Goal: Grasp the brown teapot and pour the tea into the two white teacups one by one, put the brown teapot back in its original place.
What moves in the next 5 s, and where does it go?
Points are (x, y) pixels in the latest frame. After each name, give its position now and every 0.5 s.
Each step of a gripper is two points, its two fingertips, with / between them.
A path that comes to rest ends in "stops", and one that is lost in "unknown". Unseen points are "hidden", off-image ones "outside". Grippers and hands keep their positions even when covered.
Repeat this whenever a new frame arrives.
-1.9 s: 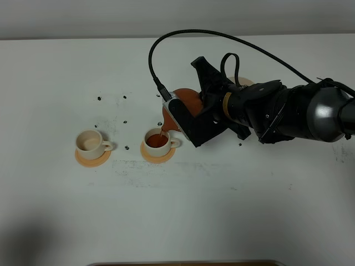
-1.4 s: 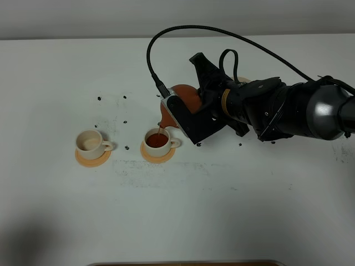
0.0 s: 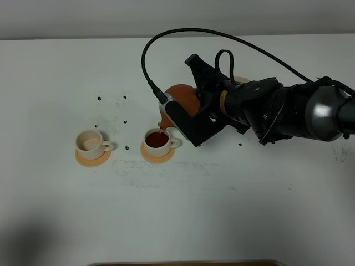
brown teapot: (181, 105) (183, 106) (184, 99) (176, 94) (180, 119) (184, 146) (188, 167) (167, 130) (129, 98) (115, 100) (112, 112)
black robot gripper: (201, 101)/(197, 95) (204, 103)/(201, 97) (208, 101)/(206, 94) (200, 107)/(203, 100) (202, 134)/(205, 127) (205, 161)/(209, 154) (207, 183)/(211, 177) (188, 145)/(192, 139) (153, 108)/(155, 101) (138, 104)/(138, 97) (134, 111)/(132, 104)

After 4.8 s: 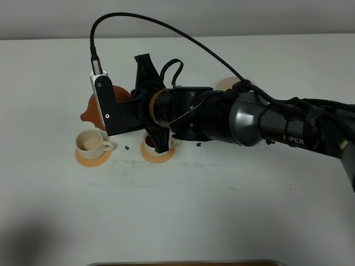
black robot gripper: (134, 108)/(132, 101) (136, 112)/(133, 105) (136, 111)/(133, 104) (134, 111)/(131, 104) (134, 109)/(130, 103) (133, 107)/(129, 101) (130, 106)/(126, 101) (128, 106)/(124, 100) (127, 106)/(122, 100) (126, 106)/(121, 100) (124, 105)/(120, 100)

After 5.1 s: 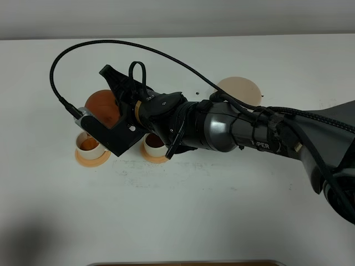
brown teapot: (105, 110) (104, 108) (103, 109) (99, 106) (103, 109) (104, 108) (105, 108) (105, 108) (105, 108) (105, 107) (100, 99)
black robot gripper: (124, 105)/(119, 100) (122, 103)/(118, 98) (121, 103)/(117, 98) (118, 101)/(114, 95) (120, 103)/(115, 98) (121, 102)/(116, 97) (121, 102)/(116, 97) (121, 101)/(116, 96) (121, 101)/(116, 96) (121, 101)/(116, 96) (119, 95)/(115, 89)

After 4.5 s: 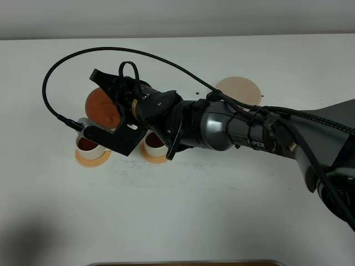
brown teapot: (105, 108) (100, 100) (95, 92) (81, 110) (73, 146) (83, 173) (87, 163) (116, 121) (173, 101) (230, 80) (241, 83)
black robot gripper: (121, 101)/(116, 96) (120, 95)/(115, 89) (118, 89)/(115, 82) (106, 116)/(106, 108) (95, 160)/(100, 153) (101, 187)/(106, 181) (105, 178)/(110, 171) (134, 138)/(139, 132) (187, 120)/(193, 115) (239, 102)/(246, 99) (248, 105)/(255, 101)

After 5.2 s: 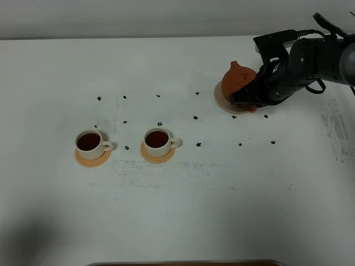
black robot gripper: (248, 108)/(255, 104) (245, 107)/(259, 103) (241, 106)/(266, 101) outside outside outside outside outside outside outside outside

